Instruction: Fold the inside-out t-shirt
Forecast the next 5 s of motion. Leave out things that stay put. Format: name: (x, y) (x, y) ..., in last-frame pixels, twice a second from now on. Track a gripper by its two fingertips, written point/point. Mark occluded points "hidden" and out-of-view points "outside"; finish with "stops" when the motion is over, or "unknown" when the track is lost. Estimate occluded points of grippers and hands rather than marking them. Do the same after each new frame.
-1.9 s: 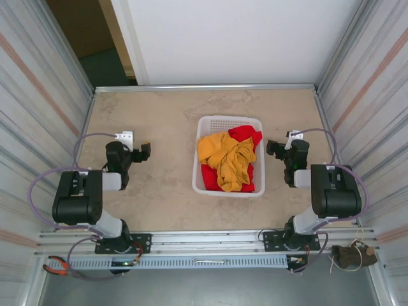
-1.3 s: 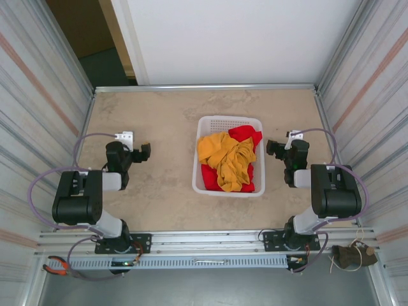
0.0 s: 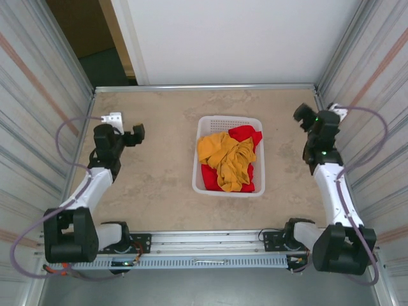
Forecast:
white laundry basket: (229, 157) (229, 157) (235, 153) (283, 127) (294, 116) (296, 108) stops
orange t-shirt: (227, 159) (227, 159) (233, 155) (289, 128) (298, 117) (299, 110) (295, 111) (284, 106) (261, 89) (237, 94) (211, 128)
red garment: (231, 159) (231, 159) (237, 154) (280, 124) (291, 113) (295, 109) stops
robot's left gripper: (117, 126)/(140, 125) (125, 144)/(148, 143) (114, 147)/(136, 138) (121, 151)/(141, 142) (128, 152)/(147, 143) (131, 152)/(150, 143) (139, 152)/(158, 144) (141, 154)/(160, 146) (148, 153)/(166, 146) (154, 148)/(171, 142) (154, 150)/(172, 145)
robot's right gripper: (306, 108)/(325, 123) (202, 162)/(221, 160) (172, 186)/(193, 185) (228, 131)/(246, 138) (231, 117)/(247, 124) (231, 97)/(248, 103) (280, 100)/(298, 110) (286, 109)/(286, 109) (293, 24)/(293, 24) (231, 32)/(231, 32) (207, 90)/(217, 95)

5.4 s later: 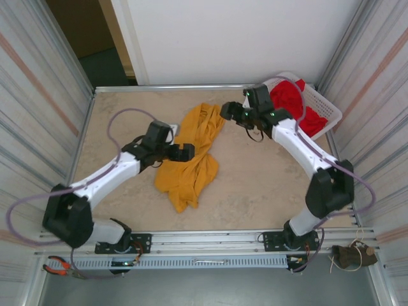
orange t-shirt: (191, 156) (191, 156) (191, 156) (188, 155) (194, 132) (198, 113) (201, 88) (200, 82) (192, 114) (193, 130) (193, 146)
robot's left gripper: (172, 149)/(192, 151) (184, 145)/(197, 150) (175, 133)/(175, 133) (158, 130)/(159, 130) (115, 97)/(115, 96) (95, 70)/(95, 70) (110, 65)/(110, 64) (93, 38)/(93, 37) (138, 170)/(141, 167) (134, 145)/(146, 134) (158, 120)/(170, 112)
robot's right gripper: (223, 112)/(236, 118) (225, 173)/(239, 176) (194, 199)/(210, 197) (190, 206)/(192, 206) (240, 119)/(241, 119) (284, 76)/(284, 76) (265, 54)/(266, 54) (274, 30)/(274, 30) (245, 175)/(245, 175) (255, 145)/(266, 151) (230, 158)/(239, 163)

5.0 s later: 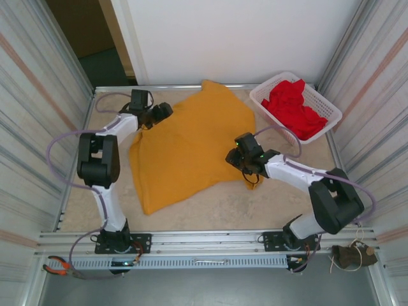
orange t-shirt: (193, 146) (187, 147) (191, 158) (191, 158) (191, 158) (191, 164) (190, 166) (191, 164) (191, 164) (193, 162) (196, 160)
robot's left gripper: (158, 119)/(170, 112) (144, 144)/(154, 132) (157, 179)/(167, 167) (153, 137)/(166, 127) (155, 150)/(168, 141) (151, 166)/(162, 154) (148, 169)/(160, 156) (149, 164)/(161, 152) (152, 158)/(169, 153) (167, 186)/(184, 193) (179, 190)/(193, 201)
robot's right gripper: (230, 158)/(239, 163) (228, 144)/(236, 150) (221, 124)/(231, 129) (245, 114)/(255, 120) (254, 112)/(264, 119) (245, 125)/(255, 131) (254, 120)/(254, 120) (254, 120)/(263, 125) (232, 144)/(243, 148) (226, 158)/(235, 161) (236, 145)/(246, 150)

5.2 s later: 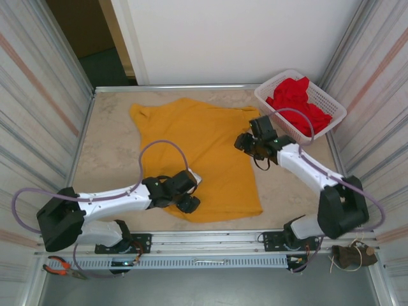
robot's left gripper: (182, 191)/(195, 202) (181, 197)/(192, 205) (191, 194)/(191, 194) (188, 178)/(189, 178) (187, 175)/(188, 176) (181, 176)/(186, 179) (183, 181)/(195, 191) (193, 180)/(206, 193) (203, 160)/(204, 161) (205, 162)/(205, 162) (216, 156)/(217, 157)
robot's right gripper: (238, 144)/(249, 149) (239, 160)/(252, 167) (224, 171)/(237, 180) (207, 177)/(221, 193) (196, 176)/(205, 195) (198, 173)/(199, 173) (205, 167)/(205, 167) (205, 167)/(205, 167) (213, 177)/(215, 179) (201, 188)/(201, 188) (196, 155)/(199, 158)

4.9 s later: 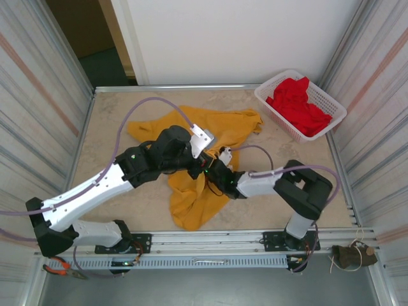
orange t-shirt: (199, 157) (203, 155) (208, 153) (211, 146) (211, 136) (207, 134) (203, 131) (200, 132) (201, 142) (205, 113) (209, 101)
robot's left gripper: (213, 158)/(213, 159) (227, 151)/(228, 152) (246, 179)/(247, 179) (262, 187)/(262, 187) (271, 179)/(272, 179) (266, 172)/(266, 173) (191, 110)/(191, 110) (166, 116)/(166, 116) (151, 123)/(158, 118) (173, 125)/(185, 124) (175, 136)/(188, 134)
robot's right gripper: (201, 159)/(201, 159) (188, 148)/(195, 155) (200, 131)/(207, 144) (197, 124)/(209, 139) (192, 119)/(207, 133) (206, 137)/(206, 137) (203, 142)/(203, 142) (197, 133)/(198, 133) (202, 131)/(202, 131) (200, 91)/(201, 91) (203, 70)/(203, 70)

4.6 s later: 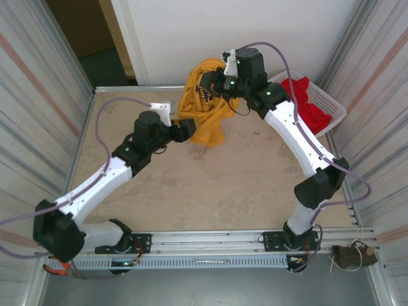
orange t-shirt: (206, 102) (210, 101) (225, 133) (223, 132) (224, 129) (189, 112) (186, 134) (205, 128) (217, 129) (217, 130) (214, 129)
robot's left gripper: (181, 121)/(194, 121) (169, 138)/(183, 136) (176, 108)/(191, 110) (191, 135)/(205, 136) (202, 125)/(202, 125) (184, 66)/(184, 66) (189, 82)/(189, 82) (174, 92)/(174, 92) (170, 100)/(178, 98) (193, 123)/(205, 127) (191, 107)/(192, 107)
robot's right gripper: (198, 82)/(198, 83) (212, 70)/(213, 70) (214, 106)/(215, 106) (211, 106)/(211, 107) (220, 102)/(220, 102) (237, 120)/(247, 130) (203, 110)/(220, 110) (222, 101)/(222, 101) (221, 92)/(221, 92) (218, 93)/(218, 93) (219, 94)/(219, 94)

